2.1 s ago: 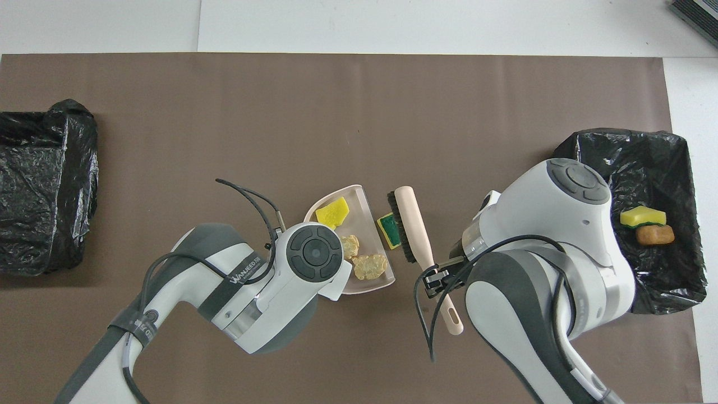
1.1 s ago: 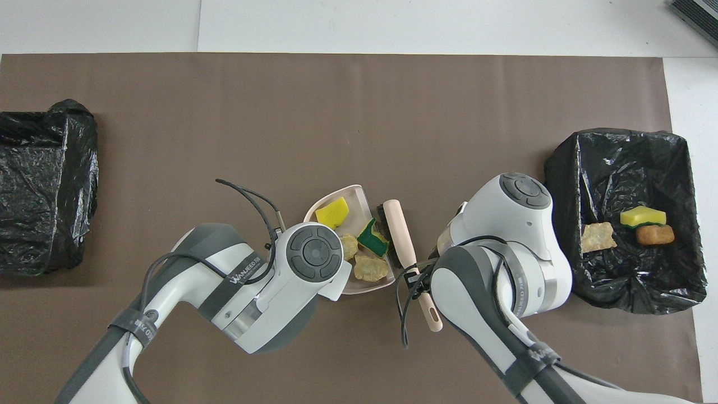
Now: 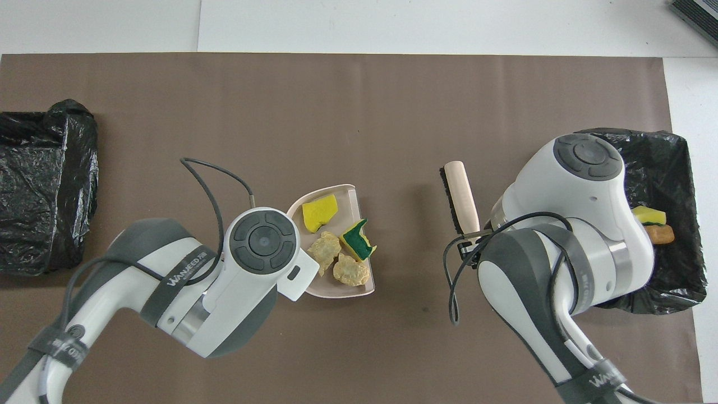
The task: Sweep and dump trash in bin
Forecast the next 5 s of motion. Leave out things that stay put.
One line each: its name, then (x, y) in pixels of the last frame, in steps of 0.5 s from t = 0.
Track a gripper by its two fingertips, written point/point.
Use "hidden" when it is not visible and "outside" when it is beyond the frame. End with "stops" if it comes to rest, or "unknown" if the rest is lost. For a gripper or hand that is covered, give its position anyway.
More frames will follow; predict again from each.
beige dustpan: (321, 245) (239, 235) (127, 227) (36, 211) (0, 206) (0, 195) (0, 185) hidden hidden hidden (11, 141)
beige hand brush: (469, 228) (439, 243) (380, 279) (350, 302) stops
yellow sponge piece: (320, 211) (245, 198) (145, 186) (48, 169) (0, 168) hidden hidden (14, 195) (6, 156) (6, 156) hidden
green and yellow sponge: (358, 240) (291, 235) (195, 229) (96, 215) (20, 218) hidden hidden hidden (21, 209) stops
pale fried nugget: (323, 251) (244, 245) (138, 239) (47, 227) (0, 222) hidden hidden hidden hidden hidden hidden
golden fried nugget: (351, 272) (273, 269) (164, 266) (71, 257) (5, 257) hidden hidden hidden (1, 219) stops
robot's left gripper: (259, 261)/(257, 247) (160, 250)/(160, 232) (41, 244)/(42, 224) outside outside outside outside outside outside outside outside
robot's right gripper: (486, 261)/(474, 263) (457, 272)/(444, 272) (390, 311)/(377, 312) (355, 330)/(343, 330) (356, 333)/(345, 333) (365, 332)/(336, 333) (394, 274)/(350, 272) (471, 216)/(427, 209) (535, 196)/(486, 192) (608, 198)/(548, 189) (698, 202)/(634, 192)

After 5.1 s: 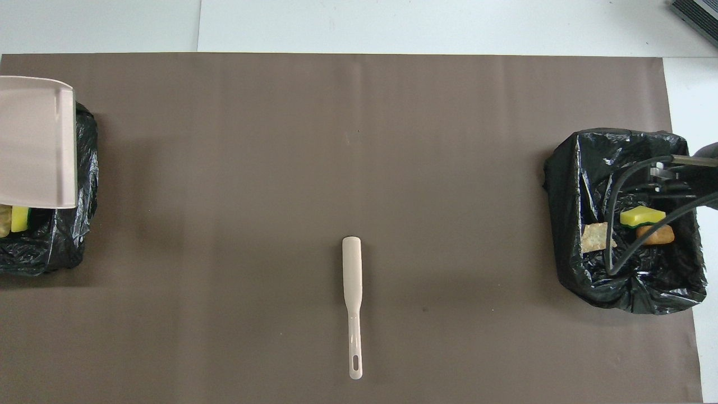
beige dustpan: (11, 141) (165, 134) (229, 133) (296, 143) (346, 143) (356, 145) stops
robot's left gripper: outside (122, 172)/(113, 158) (244, 196)/(231, 188) (328, 192)/(314, 191) (362, 186)/(348, 187) (367, 188)/(354, 189) (376, 184)/(346, 186) (322, 171)/(275, 173) (176, 211)/(118, 214) (36, 213)/outside outside
robot's right gripper: (709, 205)/(644, 194) outside/(694, 208) outside/(688, 208) outside/(670, 209) outside/(668, 207) outside/(659, 207) stops

